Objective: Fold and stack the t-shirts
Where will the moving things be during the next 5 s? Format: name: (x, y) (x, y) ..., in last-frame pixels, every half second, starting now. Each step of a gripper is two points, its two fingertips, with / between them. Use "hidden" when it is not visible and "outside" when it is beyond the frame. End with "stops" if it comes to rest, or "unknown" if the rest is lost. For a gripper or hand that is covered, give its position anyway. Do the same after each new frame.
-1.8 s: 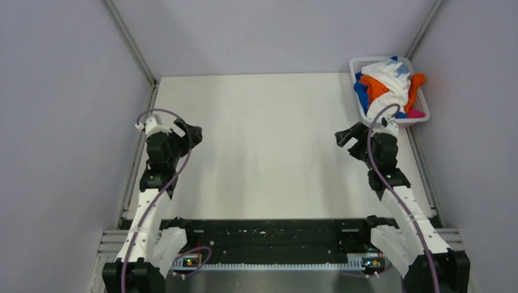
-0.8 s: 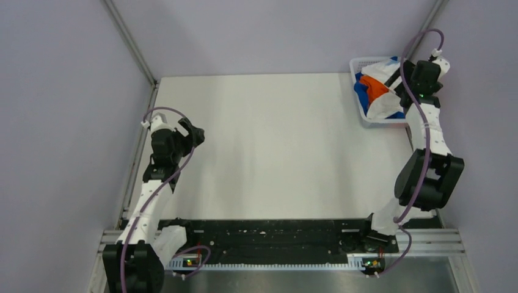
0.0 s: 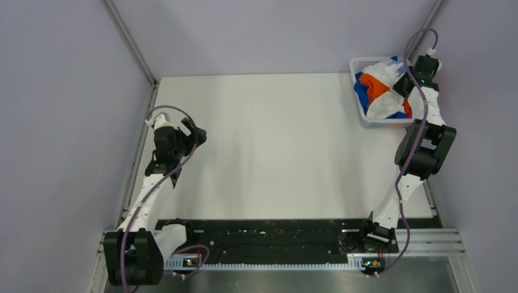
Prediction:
white t-shirt with blue print: (389, 87) (395, 86) (401, 54) (372, 40) (303, 86) (277, 137) (282, 143) (282, 143) (281, 141) (280, 137) (274, 133)
robot's left gripper: (187, 144)/(204, 131) (189, 143)/(206, 131) (191, 140)/(207, 129) (191, 137)/(207, 125) (193, 136)/(209, 126) (198, 148)/(214, 135) (226, 148)/(239, 139) (239, 146)/(241, 144) (237, 139)/(237, 139) (221, 107)/(221, 107) (177, 81)/(177, 81)
robot's right gripper: (396, 89)/(397, 90) (408, 73)/(409, 74) (427, 22)/(428, 22) outside (287, 45)/(288, 44) (314, 131)/(337, 133) (321, 153)/(342, 161) (317, 166)/(336, 173) (321, 168)/(322, 168) (345, 127)/(345, 127) (381, 94)/(381, 95)

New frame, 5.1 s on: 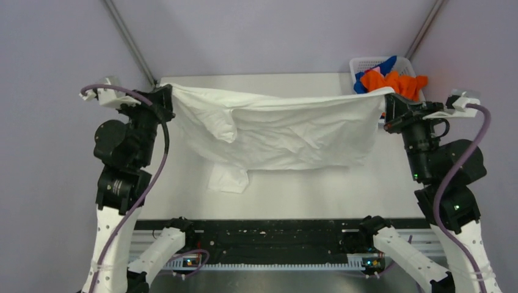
white t-shirt with blue print: (271, 131) (267, 130) (259, 139) (259, 150) stops
robot's left gripper: (168, 84)/(168, 84) (119, 78)/(119, 78) (164, 54)/(164, 54) (203, 89)/(219, 83) (210, 106)/(228, 98) (226, 124)/(237, 119) (231, 126)/(238, 123) (234, 124)/(237, 123) (235, 125)/(238, 123) (236, 117)/(236, 117) (240, 100)/(240, 100)
robot's right gripper: (388, 90)/(389, 90) (419, 85)/(420, 85) (384, 85)/(385, 85) (329, 100)/(345, 100) (321, 106)/(343, 110) (311, 136)/(330, 142) (311, 141)/(330, 147) stops

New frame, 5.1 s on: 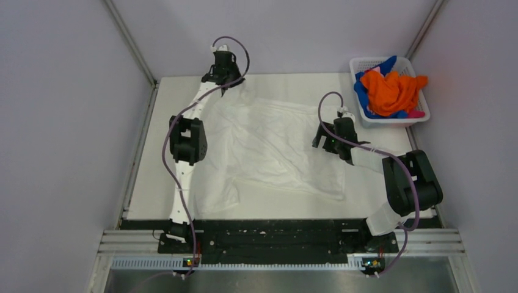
white t-shirt with blue print: (259, 148) (259, 147) (259, 146) (259, 151) (261, 162) (261, 161) (260, 160) (258, 152) (258, 147) stops
robot's left gripper: (241, 79)/(241, 79) (215, 61)/(229, 50) (214, 104)/(232, 95) (214, 139)/(230, 128) (202, 167)/(218, 153) (211, 120)/(227, 107) (222, 104)/(237, 93) (218, 99)/(231, 86) (217, 97)/(229, 83) (216, 105)/(230, 92) (247, 154)/(265, 146)
robot's right gripper: (314, 141)/(334, 147) (315, 141)/(335, 147) (317, 130)/(337, 137) (315, 141)/(334, 148) (312, 147)/(332, 154) (310, 114)/(330, 120) (310, 107)/(328, 113) (315, 101)/(333, 108) (316, 93)/(333, 101) (322, 104)/(342, 111) (328, 160)/(345, 164)

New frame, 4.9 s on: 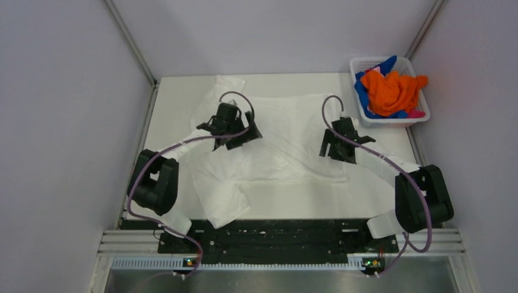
robot's left gripper: (242, 144)/(260, 136) (252, 169)/(270, 162) (249, 171)/(268, 165) (245, 172)/(264, 167) (244, 175)/(264, 171) (232, 145)/(252, 138) (210, 131)/(227, 121) (211, 119)/(227, 108) (215, 114)/(230, 103) (221, 149)/(242, 141) (211, 204)/(228, 198)
robot's right gripper: (324, 153)/(343, 157) (339, 176)/(353, 180) (344, 181)/(345, 181) (351, 184)/(351, 184) (340, 165)/(362, 176) (308, 136)/(329, 142) (310, 114)/(329, 121) (312, 103)/(331, 110) (314, 100)/(333, 106) (323, 129)/(344, 138) (333, 141)/(353, 152)

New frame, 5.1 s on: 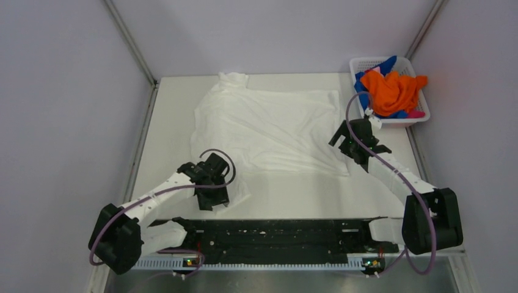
white t-shirt with blue print: (259, 136) (259, 136) (259, 136) (259, 136) (259, 136) (259, 139) (261, 140) (264, 133) (265, 128) (266, 125) (266, 123)
robot's left gripper: (212, 209)/(226, 205) (215, 212)/(224, 210) (219, 211)/(219, 211) (219, 211)/(219, 211) (218, 213)/(218, 213) (217, 217)/(217, 217) (226, 196)/(226, 196) (219, 149)/(219, 149) (212, 124)/(212, 124) (213, 110)/(213, 110) (220, 99)/(221, 99)
robot's right gripper: (334, 140)/(354, 152) (340, 140)/(360, 153) (342, 152)/(359, 166) (341, 170)/(348, 177) (340, 169)/(345, 174) (345, 177)/(345, 177) (343, 180)/(344, 180) (342, 159)/(342, 159) (343, 146)/(343, 146) (341, 137)/(341, 137) (340, 133)/(340, 134)

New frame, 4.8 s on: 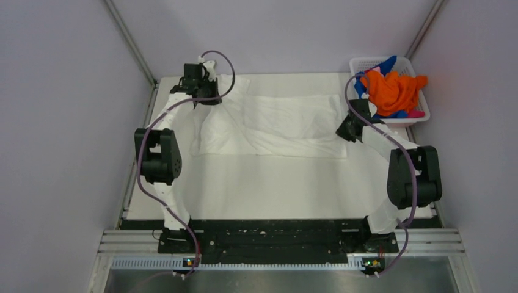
white t-shirt with blue print: (266, 123) (266, 122) (266, 122) (266, 123) (266, 139) (269, 158) (269, 169) stops
robot's left gripper: (220, 101)/(220, 101) (205, 94)/(223, 96) (213, 131)/(230, 125) (210, 146)/(227, 137) (206, 165)/(223, 153) (205, 187)/(222, 173) (204, 198)/(221, 183) (202, 181)/(219, 166) (200, 112)/(219, 102) (213, 107)/(230, 106) (221, 112)/(233, 113)
robot's right gripper: (340, 134)/(340, 134) (335, 122)/(353, 133) (316, 130)/(336, 138) (313, 140)/(333, 148) (319, 151)/(338, 162) (326, 169)/(344, 183) (328, 180)/(346, 195) (330, 174)/(349, 187) (324, 138)/(344, 147) stops

